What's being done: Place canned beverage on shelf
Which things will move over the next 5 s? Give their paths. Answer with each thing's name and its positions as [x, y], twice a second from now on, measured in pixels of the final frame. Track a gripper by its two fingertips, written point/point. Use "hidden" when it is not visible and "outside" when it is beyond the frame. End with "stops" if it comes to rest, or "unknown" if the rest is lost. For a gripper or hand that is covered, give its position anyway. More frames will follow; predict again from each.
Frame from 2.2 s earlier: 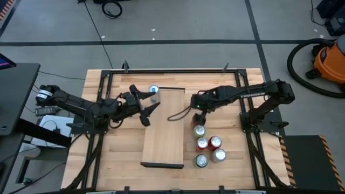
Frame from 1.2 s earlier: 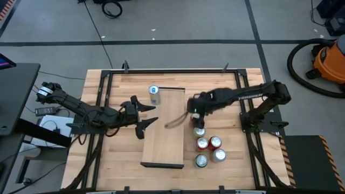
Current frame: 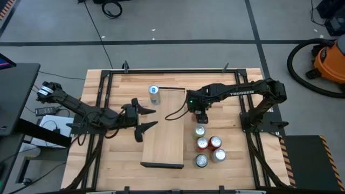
red soda can: [197, 116] [198, 114] [196, 112] [192, 110] [181, 101] [180, 101] [179, 101] [184, 120] [185, 134] [184, 132] [184, 124]
robot's left gripper: [156, 111]/[158, 122] [157, 117]/[159, 127] [158, 130]/[157, 141] [159, 127]/[158, 139] [159, 128]/[158, 139] [159, 128]/[158, 139] [162, 130]/[161, 141] [167, 128]/[167, 140] [179, 129]/[179, 145] [184, 129]/[183, 143] [184, 125]/[184, 138]
robot's right gripper: [197, 117]/[197, 107] [198, 115]/[197, 105] [199, 115]/[196, 104] [194, 114]/[191, 102] [182, 105]/[181, 94] [179, 104]/[177, 92] [181, 105]/[178, 92] [193, 125]/[186, 112] [194, 142]/[184, 129] [193, 141]/[183, 130] [190, 135]/[180, 120]

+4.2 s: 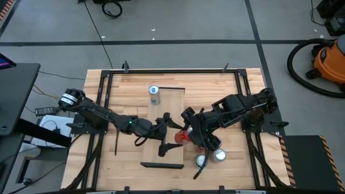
red soda can: [184, 136] [184, 129] [184, 121] [183, 114] [180, 105] [181, 104] [183, 105] [185, 106] [181, 102] [172, 96] [171, 95]
robot's left gripper: [184, 129]/[182, 146] [184, 129]/[183, 142] [184, 124]/[184, 136] [180, 109]/[184, 121] [175, 101]/[182, 111] [178, 101]/[185, 111] [177, 102]/[186, 113] [175, 109]/[183, 123] [158, 123]/[166, 140] [157, 130]/[162, 148] [157, 130]/[162, 148]
robot's right gripper: [194, 143]/[184, 131] [193, 140]/[182, 129] [189, 132]/[179, 115] [195, 116]/[193, 96] [193, 113]/[196, 95] [184, 109]/[189, 93] [176, 112]/[178, 98] [181, 111]/[182, 97] [176, 106]/[176, 93] [167, 103]/[168, 91] [167, 103]/[167, 90]

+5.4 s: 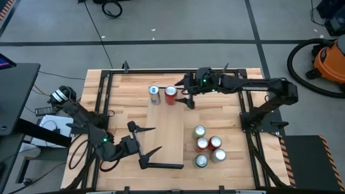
red soda can: [214, 143] [214, 143] [214, 143] [214, 144] [213, 138] [211, 125] [211, 120] [210, 120] [206, 119] [202, 119] [193, 120]
robot's left gripper: [156, 128]/[162, 146] [171, 118]/[174, 136] [175, 109]/[177, 128] [174, 110]/[176, 128] [173, 118]/[174, 136] [169, 121]/[172, 139] [169, 121]/[171, 139] [168, 125]/[170, 143] [162, 139]/[160, 158] [157, 131]/[159, 150] [169, 119]/[172, 136]
robot's right gripper: [175, 101]/[175, 86] [194, 120]/[196, 107] [208, 133]/[212, 120] [216, 146]/[217, 132] [215, 139]/[218, 125] [212, 119]/[217, 107] [214, 119]/[212, 105] [216, 123]/[212, 109] [215, 122]/[210, 112] [212, 120]/[210, 108] [199, 125]/[199, 111]

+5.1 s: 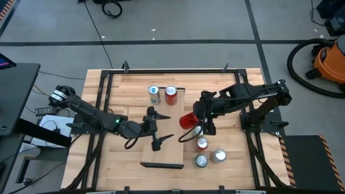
red soda can: [190, 120] [180, 122] [177, 121] [177, 119] [176, 126] [177, 125] [180, 122] [183, 121] [184, 122] [185, 120] [185, 113]
robot's left gripper: [171, 118]/[174, 134] [177, 116]/[179, 132] [178, 115]/[180, 128] [176, 115]/[178, 127] [174, 121]/[177, 133] [175, 119]/[178, 132] [181, 116]/[183, 130] [182, 114]/[184, 128] [184, 115]/[185, 129] [186, 115]/[185, 129] [187, 109]/[184, 121]
robot's right gripper: [196, 125]/[196, 111] [186, 129]/[186, 114] [183, 125]/[184, 112] [184, 120]/[184, 103] [188, 121]/[188, 104] [195, 121]/[196, 105] [200, 120]/[201, 106] [199, 124]/[201, 109] [193, 128]/[193, 112] [192, 129]/[190, 111] [187, 122]/[183, 104]

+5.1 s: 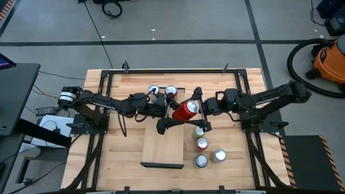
red soda can: [185, 111] [185, 112] [186, 112] [186, 112] [186, 112] [185, 112] [184, 114] [182, 115] [177, 114] [173, 114] [170, 114]
robot's left gripper: [187, 109]/[184, 121] [187, 110]/[184, 122] [187, 108]/[185, 121] [187, 108]/[185, 122] [187, 106]/[186, 121] [187, 108]/[186, 122] [185, 109]/[184, 125] [176, 109]/[175, 124] [166, 114]/[167, 130] [154, 117]/[156, 133] [154, 117]/[157, 133]
robot's right gripper: [184, 122]/[180, 104] [184, 124]/[180, 105] [182, 120]/[179, 104] [182, 120]/[179, 105] [180, 119]/[178, 105] [179, 121]/[177, 107] [177, 122]/[175, 109] [177, 122]/[175, 109] [176, 122]/[175, 109] [163, 119]/[164, 107] [163, 121]/[165, 107]

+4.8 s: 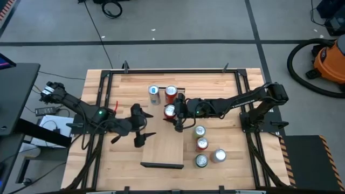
red soda can: [170, 114] [170, 114] [171, 115] [170, 115] [168, 115] [164, 115] [163, 114] [163, 114] [163, 116] stops
robot's left gripper: [154, 117]/[156, 133] [155, 116]/[158, 132] [158, 116]/[161, 132] [159, 122]/[163, 137] [154, 123]/[158, 138] [147, 118]/[154, 132] stops
robot's right gripper: [163, 119]/[165, 107] [164, 120]/[165, 105] [174, 121]/[175, 106] [181, 129]/[182, 115] [174, 130]/[175, 116] [167, 124]/[169, 111] [160, 120]/[164, 108] [161, 123]/[164, 109] [167, 125]/[169, 111] [169, 130]/[170, 119] [168, 136]/[168, 125]

